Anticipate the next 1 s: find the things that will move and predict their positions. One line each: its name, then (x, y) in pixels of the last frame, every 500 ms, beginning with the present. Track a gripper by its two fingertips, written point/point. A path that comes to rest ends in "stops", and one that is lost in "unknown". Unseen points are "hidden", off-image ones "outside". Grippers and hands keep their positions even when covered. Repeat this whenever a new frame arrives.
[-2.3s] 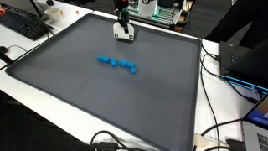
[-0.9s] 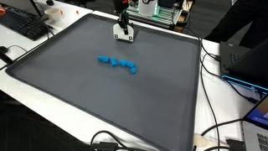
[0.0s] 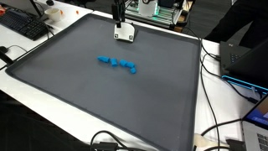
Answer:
gripper: (123, 22)/(120, 28) (120, 6)/(118, 12) outside

